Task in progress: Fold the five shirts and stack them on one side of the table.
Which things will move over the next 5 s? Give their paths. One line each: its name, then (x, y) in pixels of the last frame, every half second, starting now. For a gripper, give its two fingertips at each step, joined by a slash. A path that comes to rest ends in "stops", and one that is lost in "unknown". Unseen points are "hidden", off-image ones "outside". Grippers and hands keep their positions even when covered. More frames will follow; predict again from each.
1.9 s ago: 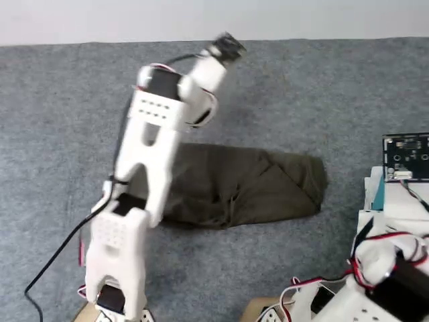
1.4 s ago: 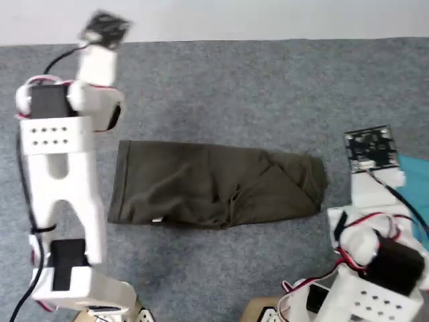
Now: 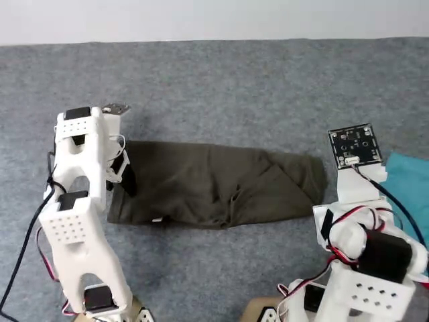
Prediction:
dark olive shirt: (214, 184) (215, 184) (195, 181) (182, 181) (180, 182) (202, 182) (216, 181) (222, 181) stops
left gripper: (107, 195)/(133, 196) (123, 188)/(129, 189) (98, 187)/(104, 187) (87, 181)/(93, 180) (98, 172)/(104, 171) (167, 160)/(172, 161) (223, 156)/(228, 158) (252, 160)/(257, 163) (246, 157)/(252, 161) (212, 150)/(217, 153) (224, 173)/(229, 176)

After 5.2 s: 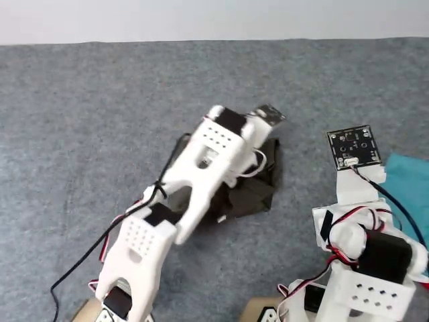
left gripper: (232, 183)/(237, 187) (242, 184)/(246, 188) (213, 169)/(218, 172) (240, 194)/(245, 198) (239, 178)/(244, 182) (221, 180)/(226, 184) (235, 187)/(240, 191) (226, 180)/(231, 184) (248, 199)/(252, 202) (242, 186)/(246, 190) (246, 203)/(250, 207)

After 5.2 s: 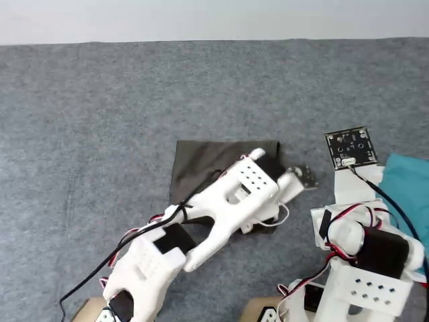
left gripper: (252, 219)/(256, 223) (225, 214)/(230, 217) (199, 209)/(204, 212) (173, 197)/(178, 199) (148, 174)/(154, 176) (117, 157)/(123, 158) (61, 166)/(67, 165) (29, 173)/(35, 171) (33, 177)/(39, 175) (37, 180)/(43, 178) (39, 183)/(45, 181)
right gripper: (336, 223)/(329, 225) (336, 223)/(329, 225) (336, 223)/(329, 225) (334, 221)/(328, 222) (331, 214)/(324, 216) (322, 204)/(315, 206) (292, 180)/(282, 183) (271, 167)/(260, 171) (265, 171)/(255, 175) (259, 176)/(251, 178) (261, 178)/(254, 181)

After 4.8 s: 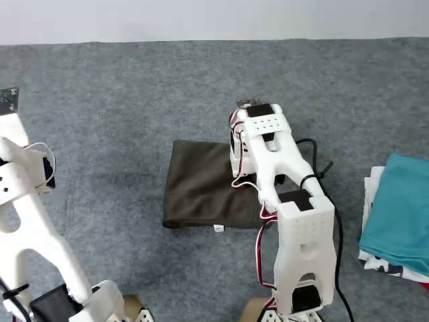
dark olive shirt: (221, 184) (230, 185) (239, 187) (241, 176) (241, 171) stops
left gripper: (39, 182)/(45, 180) (40, 184)/(46, 182) (41, 185)/(47, 183) (41, 185)/(47, 183) (45, 183)/(51, 182) (50, 180)/(56, 179) (51, 181)/(57, 180) (52, 184)/(59, 183) (54, 187)/(60, 186) stops
right gripper: (255, 178)/(249, 180) (268, 178)/(262, 181) (281, 177)/(275, 181) (282, 156)/(278, 161) (282, 147)/(272, 155) (289, 142)/(267, 152) (288, 150)/(264, 151) (275, 165)/(251, 159) (262, 180)/(238, 167) (255, 184)/(232, 170) (250, 182)/(237, 174)

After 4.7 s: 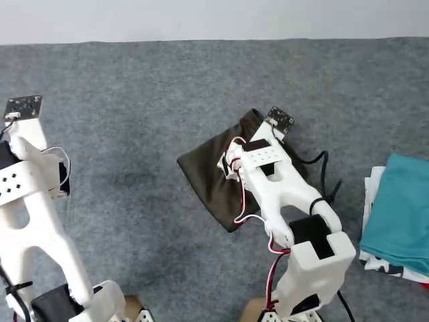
dark olive shirt: (242, 170) (242, 168) (260, 172) (320, 185) (356, 195) (392, 204) (417, 212) (426, 219) (426, 219) (422, 221) (419, 223)
right gripper: (252, 185)/(229, 172) (248, 179)/(242, 175) (276, 178)/(269, 174) (333, 169)/(326, 168) (370, 186)/(365, 183) (407, 202)/(404, 198) (428, 212)/(428, 207) outside (428, 210)/(418, 193) (417, 208)/(406, 194) (409, 207)/(399, 193)

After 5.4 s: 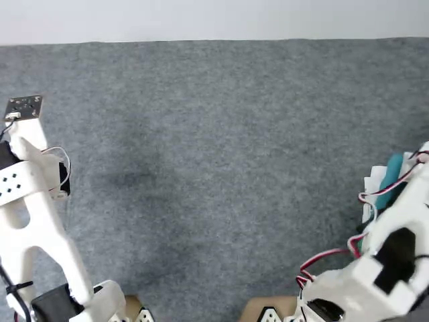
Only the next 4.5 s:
left gripper: (55, 187)/(61, 186) (55, 187)/(61, 186) (66, 188)/(72, 186) (77, 188)/(83, 187) (90, 188)/(97, 187) (104, 189)/(111, 188) (110, 198)/(116, 197) (116, 207)/(122, 207) (116, 212)/(122, 212) (117, 216)/(123, 216)
right gripper: (419, 205)/(410, 192) (425, 203)/(416, 190) (387, 199)/(379, 190) (350, 196)/(342, 190) (318, 195)/(311, 192) (306, 207)/(299, 205) (299, 219)/(293, 218) (304, 226)/(297, 224) (307, 226)/(300, 224) (309, 227)/(302, 225)

